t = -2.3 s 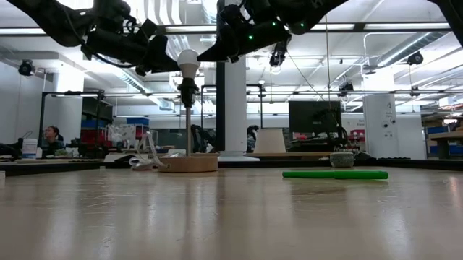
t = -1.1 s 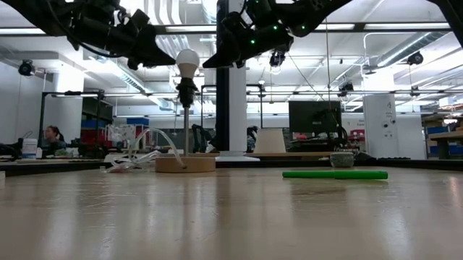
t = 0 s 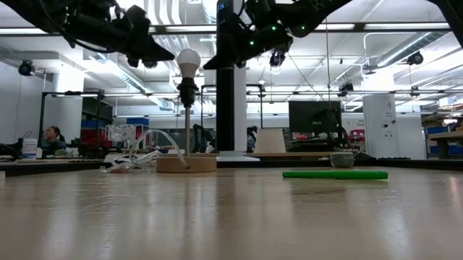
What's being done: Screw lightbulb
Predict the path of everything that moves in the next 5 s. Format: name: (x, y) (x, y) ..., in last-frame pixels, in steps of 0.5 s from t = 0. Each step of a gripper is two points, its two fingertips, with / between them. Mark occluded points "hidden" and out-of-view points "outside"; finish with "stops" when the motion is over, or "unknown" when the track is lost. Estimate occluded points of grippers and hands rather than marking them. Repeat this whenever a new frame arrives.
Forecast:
robot's right gripper: (202, 63)/(202, 63) (202, 57)/(202, 57) (202, 61)/(202, 61) (204, 54)/(204, 54) (200, 57)/(200, 57) (202, 60)/(202, 60) (210, 58)/(210, 58) (202, 59)/(202, 59) (203, 60)/(203, 60) (205, 55)/(205, 55) (202, 60)/(202, 60)

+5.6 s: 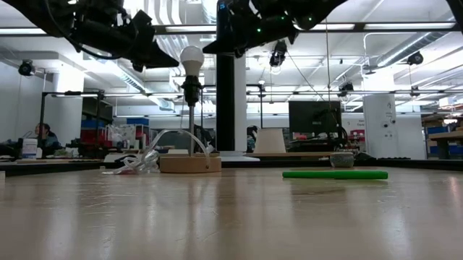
robot's left gripper: (178, 65)/(178, 65) (179, 66)/(179, 66) (180, 62)/(180, 62) (176, 61)/(176, 61) (183, 55)/(183, 55) (180, 56)/(180, 56) (182, 56)/(182, 56) (181, 59)/(181, 59) (180, 61)/(180, 61) (181, 62)/(181, 62) (184, 63)/(184, 63)
robot's right gripper: (204, 52)/(204, 52) (200, 57)/(200, 57) (202, 59)/(202, 59) (207, 58)/(207, 58) (204, 61)/(204, 61) (209, 58)/(209, 58) (204, 62)/(204, 62) (208, 65)/(208, 65) (211, 58)/(211, 58) stops

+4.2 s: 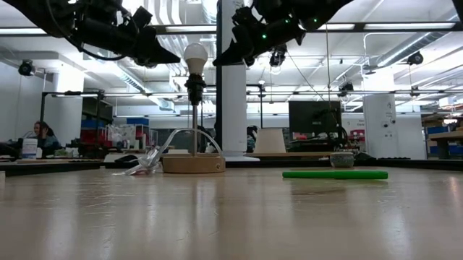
robot's left gripper: (180, 61)/(180, 61) (183, 64)/(183, 64) (185, 59)/(185, 59) (182, 54)/(182, 54) (183, 56)/(183, 56) (186, 55)/(186, 55) (186, 55)/(186, 55) (186, 50)/(186, 50) (185, 60)/(185, 60) (188, 59)/(188, 59) (189, 56)/(189, 56)
robot's right gripper: (212, 61)/(212, 61) (212, 61)/(212, 61) (214, 57)/(214, 57) (214, 69)/(214, 69) (210, 57)/(210, 57) (205, 50)/(205, 50) (206, 53)/(206, 53) (208, 57)/(208, 57) (215, 47)/(215, 47) (210, 53)/(210, 53) (210, 56)/(210, 56)

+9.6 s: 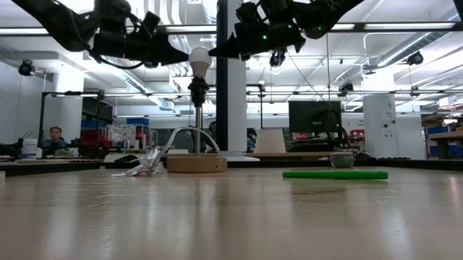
robot's left gripper: (193, 58)/(193, 58) (188, 49)/(188, 49) (190, 60)/(190, 60) (190, 57)/(190, 57) (189, 60)/(189, 60) (191, 58)/(191, 58) (187, 64)/(187, 64) (192, 53)/(192, 53) (190, 54)/(190, 54) (188, 64)/(188, 64) (191, 70)/(191, 70)
robot's right gripper: (209, 53)/(209, 53) (213, 60)/(213, 60) (212, 54)/(212, 54) (212, 52)/(212, 52) (210, 54)/(210, 54) (210, 63)/(210, 63) (214, 54)/(214, 54) (215, 55)/(215, 55) (216, 60)/(216, 60) (223, 75)/(223, 75) (213, 74)/(214, 75)

